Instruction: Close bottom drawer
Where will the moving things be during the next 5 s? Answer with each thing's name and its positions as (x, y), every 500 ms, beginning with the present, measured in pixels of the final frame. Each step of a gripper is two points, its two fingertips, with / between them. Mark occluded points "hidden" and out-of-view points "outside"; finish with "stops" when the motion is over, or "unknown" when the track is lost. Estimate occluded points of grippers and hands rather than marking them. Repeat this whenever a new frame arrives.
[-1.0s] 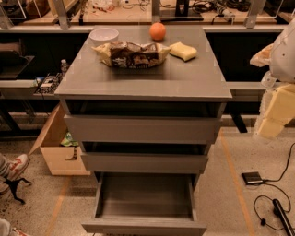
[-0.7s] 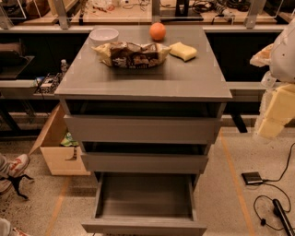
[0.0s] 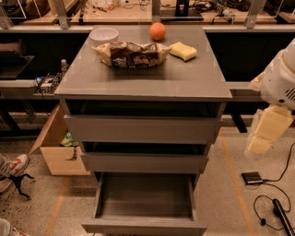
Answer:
robot gripper with yellow fingers: (252, 156)/(250, 86) (235, 188)/(239, 127) (223, 219)/(232, 162) (218, 222)/(228, 169) (205, 230)/(218, 185) (200, 232)/(212, 193) (194, 234)/(207, 201) (191, 234)/(203, 208) (190, 234)/(203, 212) (187, 234)/(199, 224) (182, 234)/(193, 229)

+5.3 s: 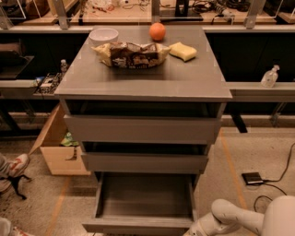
gray drawer: (145, 204) (145, 204) (145, 202) (145, 200) (145, 199) (145, 193) (145, 187) (145, 184) (145, 180) (145, 177) (145, 177)
robot gripper with yellow fingers: (178, 234)/(189, 233) (171, 234)/(182, 231) (166, 234)/(176, 226) (166, 234)/(173, 224) (164, 233)/(171, 223) (161, 226)/(166, 219) (158, 218)/(162, 212) (155, 205)/(158, 200) (153, 196)/(155, 192) (152, 191)/(154, 187) (151, 191)/(153, 187)

